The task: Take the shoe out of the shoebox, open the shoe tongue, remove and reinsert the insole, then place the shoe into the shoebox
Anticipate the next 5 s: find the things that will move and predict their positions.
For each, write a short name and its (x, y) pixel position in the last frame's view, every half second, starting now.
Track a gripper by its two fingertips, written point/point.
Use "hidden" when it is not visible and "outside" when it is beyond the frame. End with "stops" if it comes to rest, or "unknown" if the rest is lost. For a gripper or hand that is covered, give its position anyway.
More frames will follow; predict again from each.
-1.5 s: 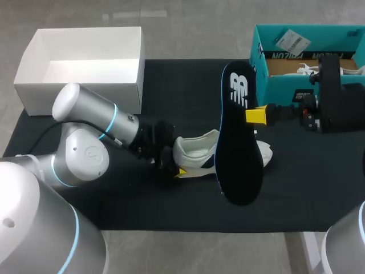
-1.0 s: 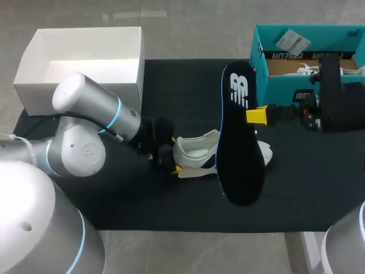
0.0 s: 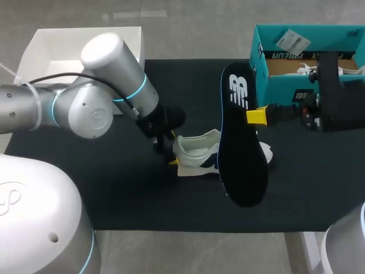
left gripper: (179, 163)/(177, 139) (176, 163)/(176, 138) (174, 162)/(175, 138) (177, 157)/(179, 133) (181, 153)/(183, 129) (182, 154)/(184, 130) (182, 154)/(184, 130) (185, 149)/(186, 126) (195, 147)/(196, 125) (209, 150)/(210, 128) (215, 148)/(215, 133)

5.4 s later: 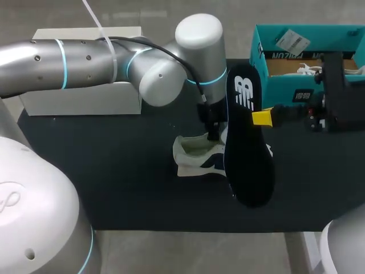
white sneaker: (221, 153) (214, 147) (207, 142) (202, 136) (201, 130) (200, 127) (200, 127) (202, 131) (203, 134) (203, 136) (203, 138)
left gripper: (214, 144)/(214, 138) (210, 137)/(212, 132) (206, 129)/(209, 125) (203, 121)/(208, 118) (205, 114)/(210, 113) (203, 114)/(208, 115) (203, 115)/(207, 116) (205, 119)/(210, 120) (207, 122)/(213, 124) (209, 125)/(215, 127) (211, 127)/(218, 130)

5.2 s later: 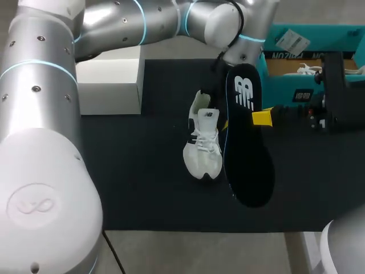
black and blue insole: (248, 138) (248, 138) (250, 133) (257, 120) (264, 107) (274, 87) (267, 72) (273, 55) (262, 49) (252, 48) (251, 47)
left gripper: (204, 123)/(222, 131) (213, 102)/(240, 100) (222, 83)/(253, 72) (231, 70)/(258, 49) (240, 56)/(262, 26) (237, 56)/(255, 26) (238, 58)/(253, 30) (242, 65)/(254, 37) (244, 65)/(253, 38) (248, 60)/(256, 43) (250, 57)/(254, 46)
right gripper: (253, 118)/(254, 116) (253, 118)/(254, 116) (257, 113)/(258, 112) (267, 101)/(268, 101) (277, 88)/(278, 90) (291, 69)/(291, 72) (282, 53)/(282, 56) (285, 34)/(286, 37) (270, 27)/(271, 31) (262, 27)/(263, 31) (264, 24)/(267, 37)

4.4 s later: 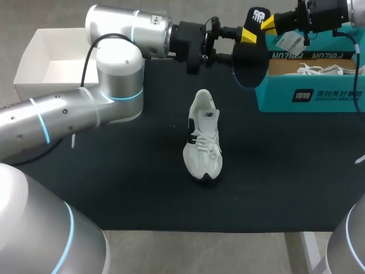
black and blue insole: (252, 49) (251, 47) (249, 45) (237, 45) (223, 46) (219, 47) (218, 47) (218, 47) (218, 47) (217, 46) (217, 50)
left gripper: (248, 61)/(257, 42) (249, 57)/(255, 46) (251, 54)/(252, 49) (238, 51)/(239, 48) (224, 53)/(225, 49) (220, 53)/(221, 50) stops
right gripper: (261, 27)/(262, 30) (264, 25)/(266, 36) (266, 22)/(270, 41) (275, 29)/(276, 55) (278, 43)/(276, 70) (278, 45)/(275, 73) (277, 45)/(275, 73) (277, 44)/(274, 73) (274, 41)/(270, 73) (273, 37)/(269, 71) (273, 36)/(269, 71)

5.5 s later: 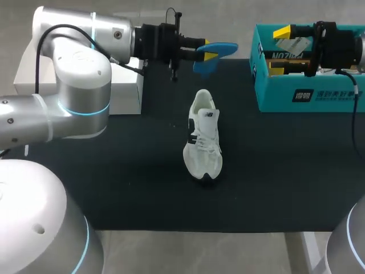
black and blue insole: (213, 56) (215, 55) (218, 55) (221, 59) (224, 62) (225, 64) (224, 65) (224, 67) (228, 69) (228, 69) (225, 69)
left gripper: (218, 54)/(220, 49) (220, 49)/(220, 47) (221, 45)/(220, 46) (222, 44)/(221, 46) (223, 44)/(221, 47) (223, 43)/(222, 46) (224, 43)/(222, 47) (225, 45)/(224, 49) (228, 48)/(227, 51) (228, 48)/(226, 52) (225, 49)/(224, 52)
right gripper: (273, 36)/(269, 71) (273, 36)/(269, 71) (273, 36)/(269, 71) (273, 36)/(269, 71) (273, 36)/(269, 71) (273, 36)/(269, 71) (272, 36)/(269, 71) (266, 31)/(269, 61) (250, 26)/(268, 54) (230, 32)/(260, 52) (213, 38)/(251, 47)

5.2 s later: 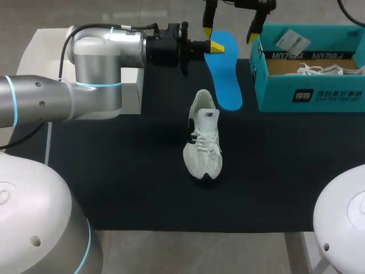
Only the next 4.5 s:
right gripper: (208, 39)/(249, 43) (203, 38)/(245, 38) (203, 39)/(245, 38) (203, 38)/(245, 38) (216, 35)/(256, 42) (237, 34)/(268, 51) (251, 33)/(271, 58) (259, 37)/(269, 64) (263, 44)/(263, 73) (265, 49)/(264, 77)

